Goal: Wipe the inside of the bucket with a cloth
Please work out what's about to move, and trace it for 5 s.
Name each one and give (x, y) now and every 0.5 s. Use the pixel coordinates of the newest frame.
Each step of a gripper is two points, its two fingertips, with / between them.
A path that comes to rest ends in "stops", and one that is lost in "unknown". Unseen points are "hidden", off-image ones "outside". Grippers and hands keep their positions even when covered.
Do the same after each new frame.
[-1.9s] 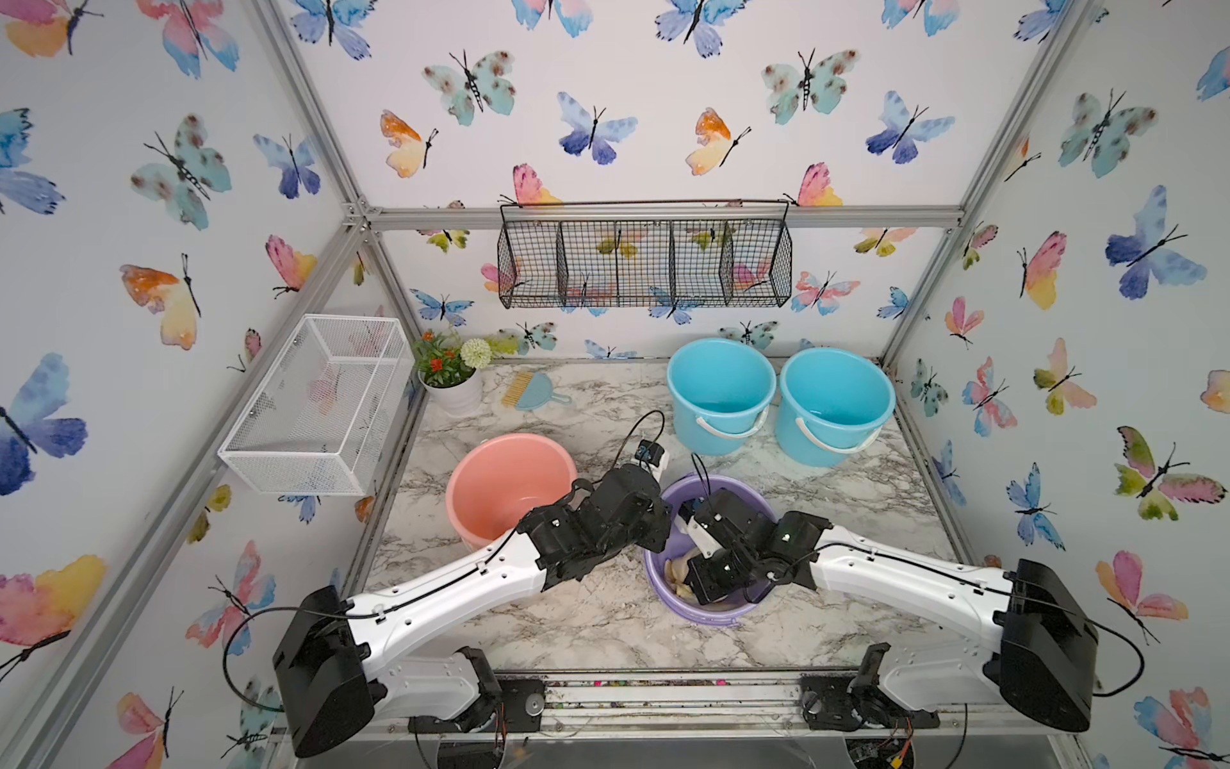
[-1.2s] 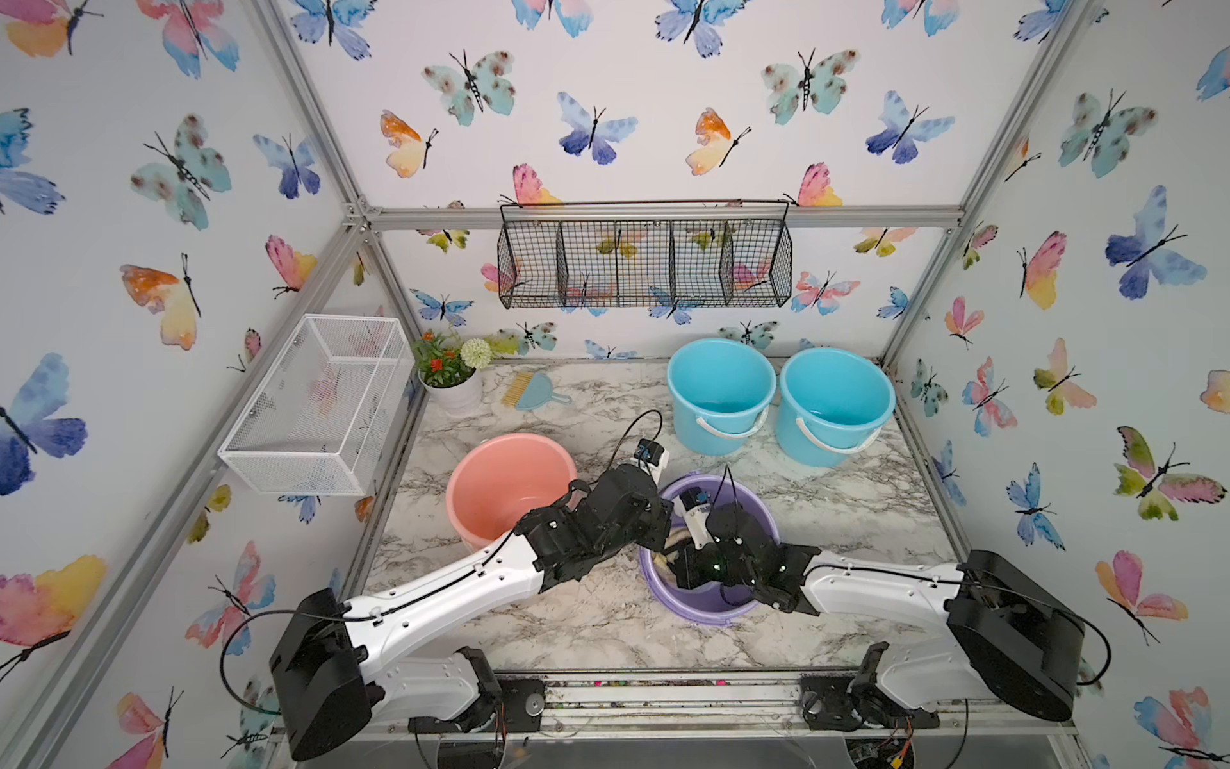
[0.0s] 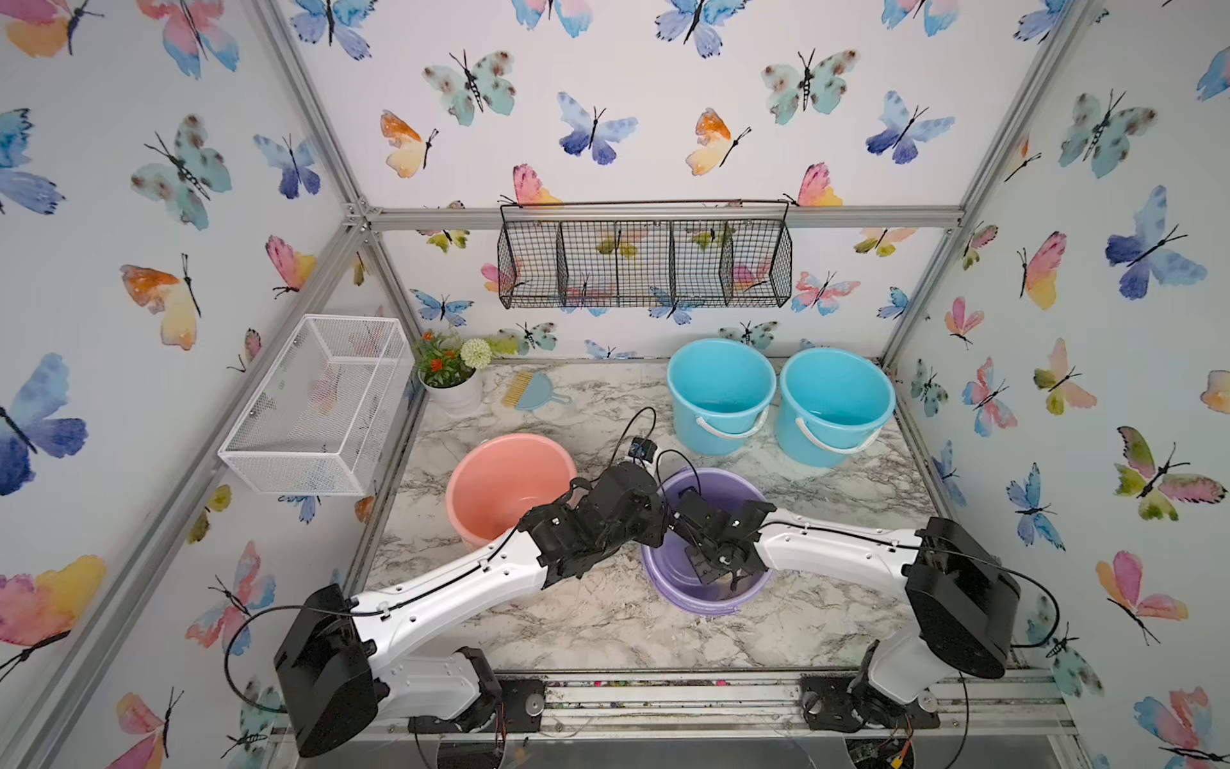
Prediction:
purple bucket: (707, 542) (704, 533) (701, 525) (701, 513) (707, 523) (711, 536) (685, 511) stops
yellow cloth: hidden hidden (667, 538) hidden hidden (690, 534) (728, 488) (763, 491) (782, 527) stops
robot's left gripper: (662, 503)/(663, 503) (664, 509)/(666, 510) (655, 492)/(657, 492) (656, 487)/(658, 488) (659, 493)/(661, 494) (663, 498)/(665, 498) (636, 482)/(638, 482) (619, 475)/(636, 475) (616, 436)/(641, 435) (604, 433)/(631, 432) (573, 427)/(603, 425)
robot's right gripper: (713, 556)/(714, 555) (674, 593)/(675, 593) (653, 556)/(654, 556) (683, 527)/(684, 526) (706, 549)/(707, 549) (683, 534)/(684, 533) (734, 477)/(735, 477) (792, 463)/(792, 463) (797, 502)/(798, 503) (766, 536)/(787, 542) (771, 499)/(811, 510)

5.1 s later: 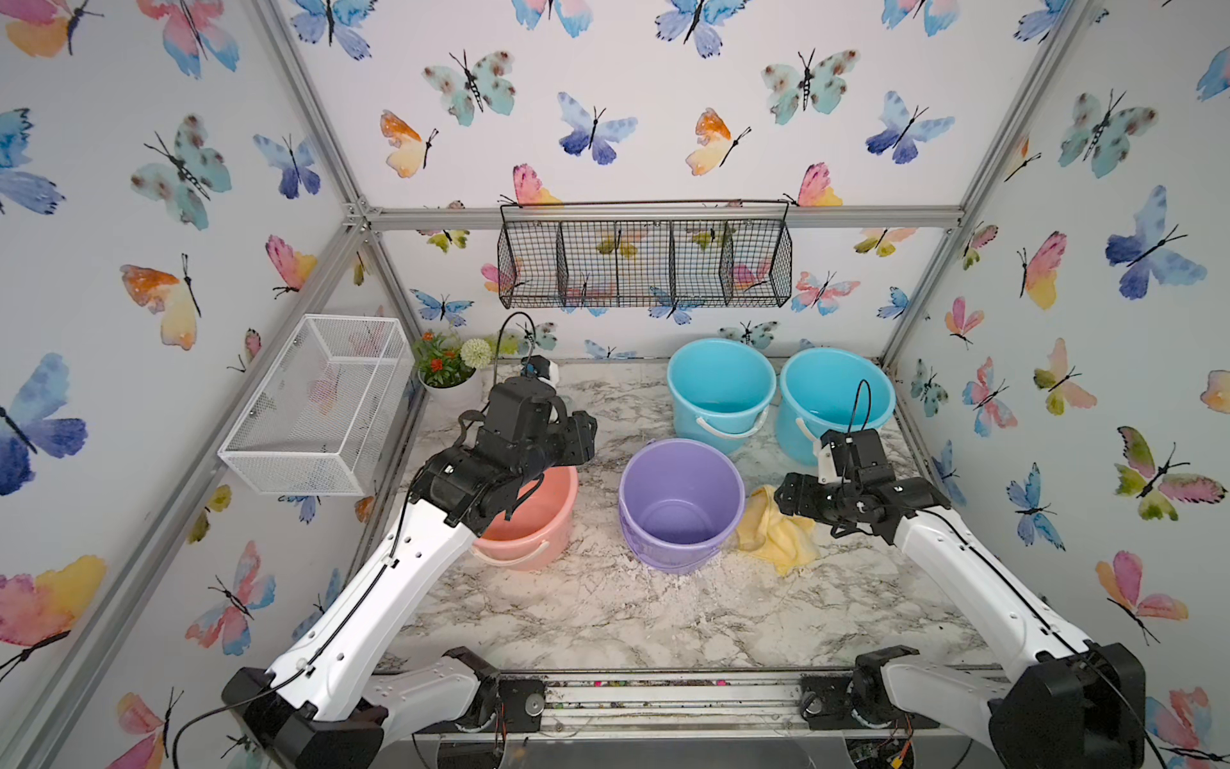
pink bucket: (513, 500) (513, 500) (513, 500) (516, 496) (534, 475) (568, 457) (603, 438) stops
robot's left gripper: (560, 425)/(590, 423) (511, 441)/(538, 436) (421, 487)/(449, 475) (439, 501)/(458, 490) (480, 471)/(483, 469) (548, 432)/(551, 431) (533, 421)/(563, 409) (452, 458)/(501, 439) (429, 503)/(477, 481) (438, 507)/(486, 489) (463, 481)/(510, 472)
robot's right gripper: (776, 497)/(814, 507) (810, 504)/(816, 505) (788, 500)/(837, 509) (787, 499)/(837, 508) (786, 492)/(835, 500) (766, 473)/(811, 480) (772, 464)/(819, 470) (819, 489)/(872, 494) (819, 504)/(870, 510) (818, 471)/(867, 477) (805, 461)/(853, 464)

